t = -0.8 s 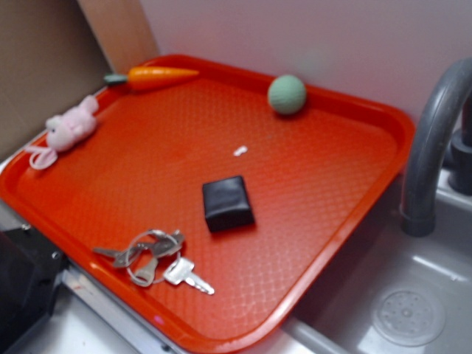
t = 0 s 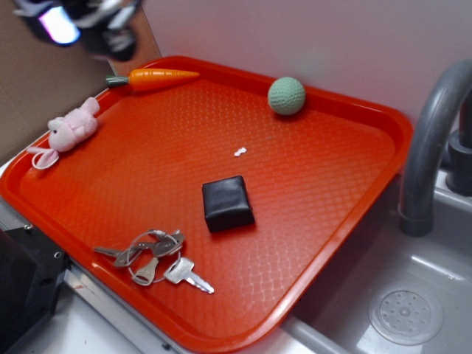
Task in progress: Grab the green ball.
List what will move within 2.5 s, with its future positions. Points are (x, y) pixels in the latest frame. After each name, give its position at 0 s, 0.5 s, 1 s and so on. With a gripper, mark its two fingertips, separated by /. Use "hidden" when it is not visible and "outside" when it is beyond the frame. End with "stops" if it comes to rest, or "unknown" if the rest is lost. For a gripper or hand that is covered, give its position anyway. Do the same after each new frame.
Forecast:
black robot gripper: (63, 41)/(114, 56) (133, 43)/(183, 54) (203, 46)/(253, 52) (237, 58)/(282, 63) (248, 76)/(286, 82) (258, 94)/(289, 102)

